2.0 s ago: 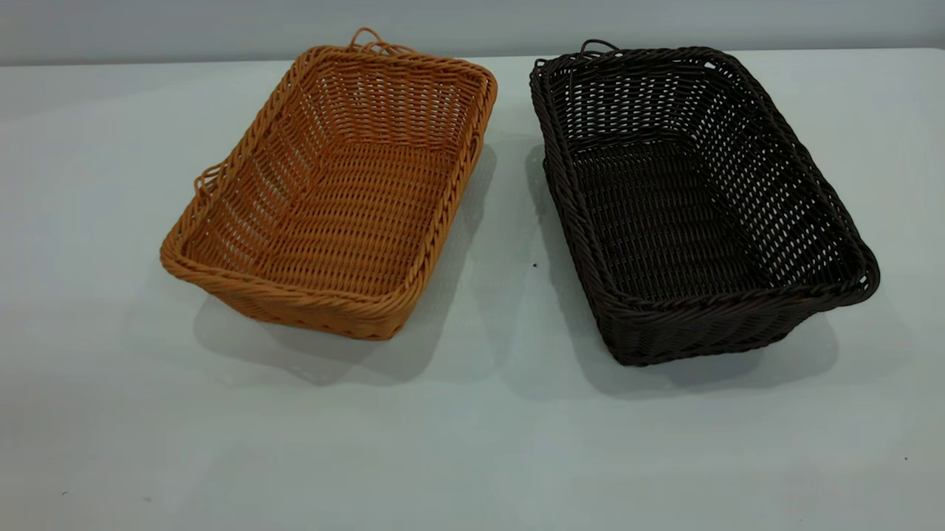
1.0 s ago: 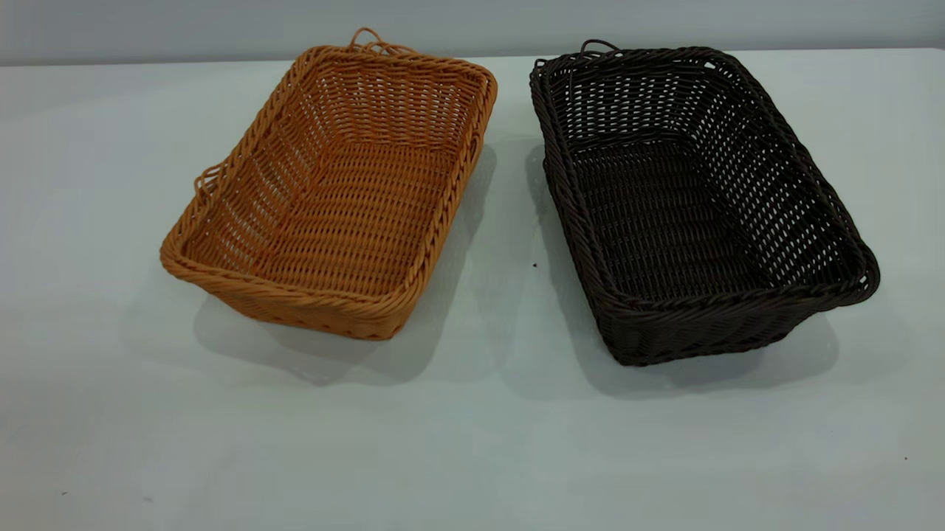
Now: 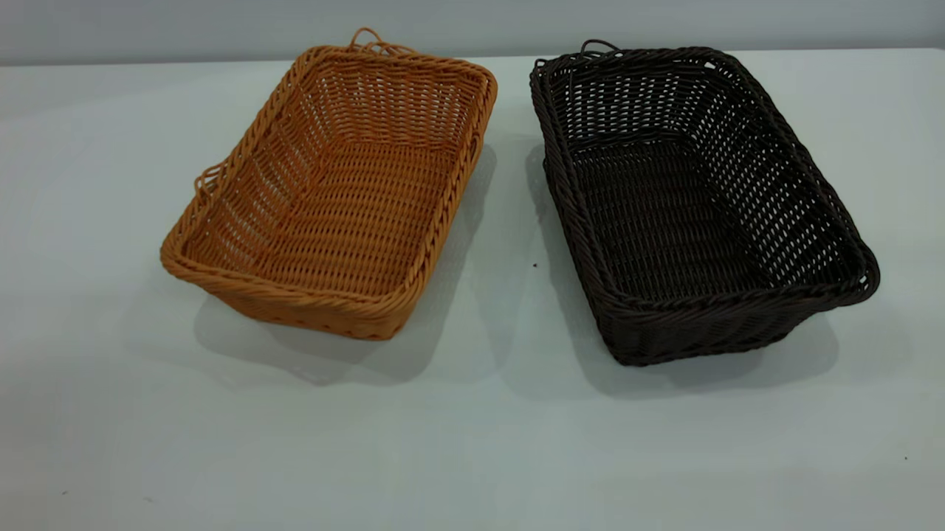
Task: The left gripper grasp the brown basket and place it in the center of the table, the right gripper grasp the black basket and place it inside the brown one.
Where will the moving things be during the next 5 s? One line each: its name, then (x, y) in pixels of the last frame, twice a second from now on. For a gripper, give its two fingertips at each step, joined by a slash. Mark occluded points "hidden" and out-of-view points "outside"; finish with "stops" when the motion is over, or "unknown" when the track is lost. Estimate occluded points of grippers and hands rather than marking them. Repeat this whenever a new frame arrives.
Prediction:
brown wicker basket: (340, 195) (340, 195) (340, 195) (340, 195) (340, 195) (340, 195) (340, 195) (344, 193) (349, 191) (364, 199) (401, 223)
black wicker basket: (691, 204) (691, 204) (691, 204) (691, 204) (691, 204) (691, 204) (691, 204) (690, 207) (689, 212) (675, 175) (649, 71)
robot's left gripper: outside outside outside outside outside outside/(12, 83) (122, 101)/(181, 101) (240, 178)/(290, 182) (264, 198)/(282, 200) (268, 188)/(276, 190) (307, 174)/(312, 180)
robot's right gripper: outside outside (704, 281)/(780, 320) (606, 247)/(650, 315) (650, 316)/(685, 378) (705, 329)/(737, 388) (706, 331)/(737, 390) (714, 334)/(745, 391) (730, 360)/(739, 376) (739, 290)/(744, 299) (756, 108)/(762, 117)

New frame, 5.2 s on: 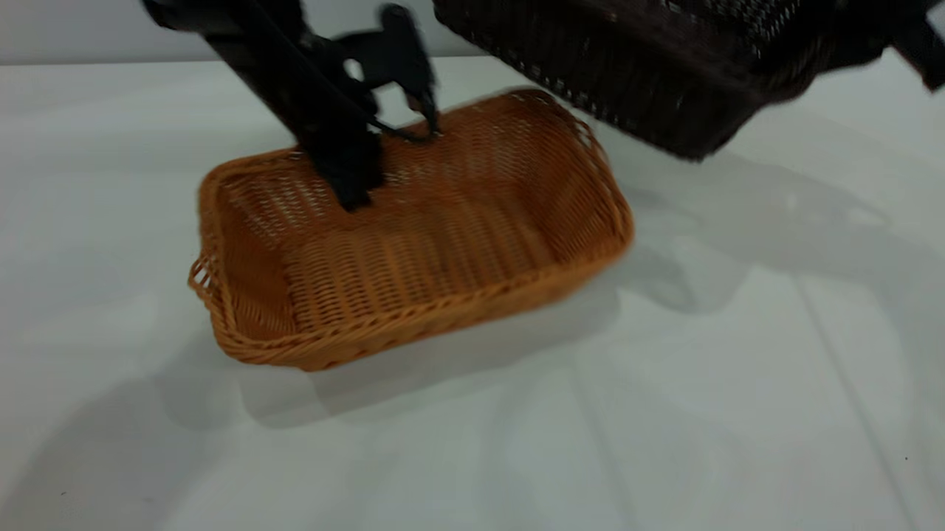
brown wicker basket: (415, 233) (450, 263) (460, 264) (462, 261) (462, 261) (464, 262) (466, 264) (501, 261) (527, 260) (542, 261) (542, 261)
black wicker basket: (638, 30) (672, 0) (719, 0) (723, 0) (556, 69) (455, 151) (461, 207) (499, 214) (529, 215) (546, 215) (546, 215)
robot's left gripper: (370, 172)/(372, 180) (464, 195)/(462, 207) (470, 167)/(469, 203) (449, 2)/(446, 51) outside outside outside outside outside outside outside
robot's right gripper: (758, 76)/(765, 84) outside outside/(830, 0) outside (709, 88)/(718, 93) (631, 199)/(641, 203) (635, 254)/(645, 258) (667, 215)/(679, 216) (659, 214)/(719, 214) (723, 120)/(791, 111) outside

